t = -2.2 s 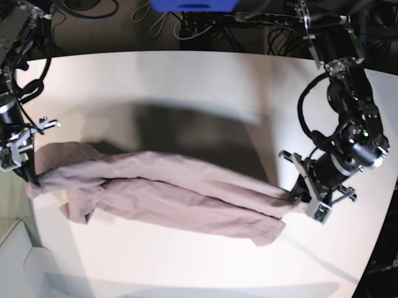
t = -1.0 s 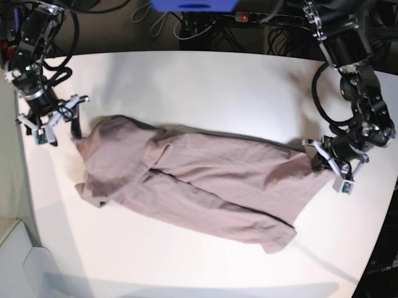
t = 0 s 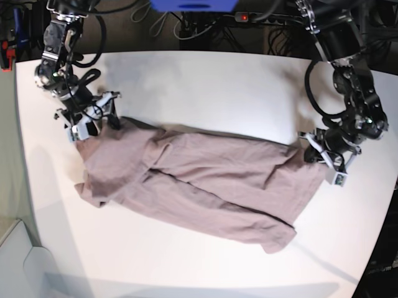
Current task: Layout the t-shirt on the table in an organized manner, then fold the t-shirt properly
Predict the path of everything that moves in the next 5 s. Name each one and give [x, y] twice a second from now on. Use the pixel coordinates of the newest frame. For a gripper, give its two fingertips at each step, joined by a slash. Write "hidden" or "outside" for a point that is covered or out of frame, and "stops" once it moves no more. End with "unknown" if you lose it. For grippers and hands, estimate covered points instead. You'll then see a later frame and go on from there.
pink t-shirt: [196, 181] [198, 184] [201, 169] [186, 185] [160, 196] [169, 159] [174, 150] [174, 150] [174, 155] [171, 173] [163, 204]
robot's left gripper: [306, 160]/[306, 160] [308, 165]/[307, 165] [307, 157]/[306, 157] [305, 154]/[304, 153] [305, 156]/[304, 156] [302, 143]/[301, 143] [298, 134]/[298, 133] [298, 134]/[298, 134] [298, 131]/[298, 131] [298, 152]/[298, 152] [294, 211]/[294, 211]
robot's right gripper: [117, 129]/[99, 134] [101, 144]/[99, 144] [90, 129]/[88, 129] [52, 197]/[51, 197] [37, 196]/[35, 197] [68, 95]/[67, 96] [80, 89]/[63, 98] [79, 83]/[60, 93] [71, 85]/[70, 86] [25, 144]/[23, 145] [3, 232]/[1, 233]

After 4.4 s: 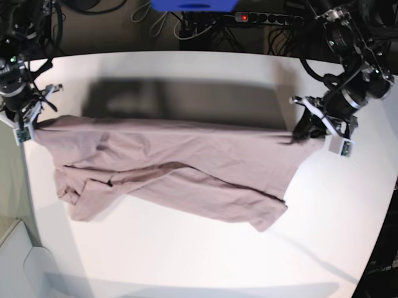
pink t-shirt: [173, 166] [165, 197] [150, 231] [124, 263] [155, 259] [159, 196] [164, 175] [168, 162] [171, 156] stops
robot's left gripper: [297, 139]/[297, 139] [296, 203]/[296, 203] [281, 286]/[281, 286] outside [273, 296]/[272, 296] [265, 154]/[265, 154] [279, 130]/[279, 129] [313, 122]/[312, 122] [306, 97]/[306, 97] [325, 100]/[296, 81] [284, 154]/[259, 143]
robot's right gripper: [32, 127]/[31, 128] [0, 218]/outside [6, 271]/[4, 271] outside outside [49, 129]/[48, 129] [52, 87]/[50, 87] [38, 76]/[36, 76] [38, 70]/[34, 71] [28, 69]/[11, 71] [43, 71]/[26, 73]

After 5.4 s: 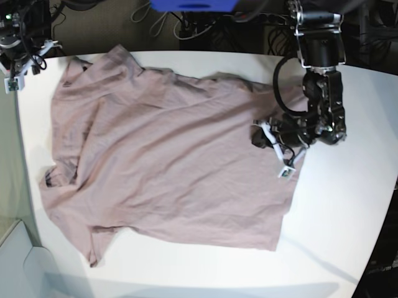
pink t-shirt: [171, 155] [192, 144] [200, 139] [200, 137] [195, 137] [195, 137] [195, 135] [196, 134] [199, 128] [200, 127] [203, 123]
robot's left gripper: [254, 142]/[254, 142] [306, 121]/[306, 121] [311, 114]/[311, 114] [302, 152]/[302, 152] [301, 149]/[301, 149] [305, 144]/[305, 144] [305, 132]/[305, 132] [305, 134]/[305, 134] [319, 117]/[319, 117] [318, 133]/[318, 133] [312, 128]/[311, 128]
robot's right gripper: [38, 72]/[28, 73] [37, 80]/[28, 81] [70, 108]/[61, 110] [93, 109]/[92, 109] [78, 78]/[77, 78] [77, 91]/[77, 92] [88, 121]/[87, 122] [99, 108]/[98, 108] [111, 85]/[111, 85] [109, 159]/[108, 159] [114, 145]/[114, 145]

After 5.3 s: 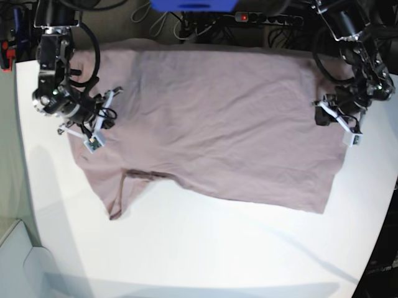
robot's right gripper: [113, 125]/[112, 126] [136, 169]/[135, 169] [146, 182]/[146, 183] [158, 219]/[157, 219] [116, 193]/[115, 194] [133, 173]/[132, 174] [151, 199]/[150, 200] [127, 197]/[126, 197] [141, 174]/[141, 174] [171, 204]/[170, 204] [142, 197]/[141, 197]

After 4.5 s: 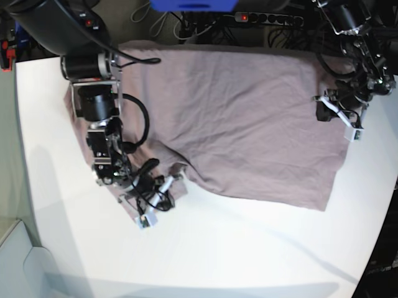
pink t-shirt: [210, 124] [210, 124] [205, 128] [200, 132] [200, 132] [200, 133] [195, 140] [190, 147] [187, 153] stops
robot's left gripper: [319, 116]/[319, 116] [319, 116]/[319, 116] [319, 117]/[319, 117] [316, 148]/[316, 148] [339, 125]/[339, 125] [334, 125]/[334, 125] [305, 151]/[305, 151] [319, 149]/[319, 149] [344, 152]/[344, 152] [324, 127]/[323, 127] [325, 135]/[324, 135]
robot's right gripper: [171, 204]/[170, 204] [142, 197]/[141, 197] [126, 161]/[125, 162] [116, 206]/[115, 206] [104, 183]/[103, 184] [124, 145]/[123, 145] [109, 188]/[108, 189] [92, 192]/[92, 192] [90, 158]/[89, 158] [92, 134]/[91, 134] [93, 125]/[92, 126]

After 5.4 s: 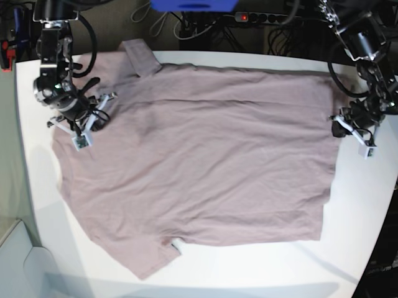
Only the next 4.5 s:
robot's left gripper: [335, 132]/[335, 132] [340, 132]/[340, 132] [338, 138]/[338, 138] [365, 146]/[345, 142] [367, 90]/[347, 87] [365, 76]/[346, 77] [362, 84]/[345, 86] [356, 86]/[350, 86] [346, 89]/[346, 89] [346, 89]/[346, 89]
robot's right gripper: [99, 128]/[98, 129] [99, 131]/[99, 131] [77, 114]/[76, 115] [77, 99]/[61, 104] [65, 87]/[49, 91] [66, 78]/[50, 83] [66, 78]/[50, 83] [66, 78]/[50, 83] [72, 66]/[55, 70] [96, 60]/[75, 65]

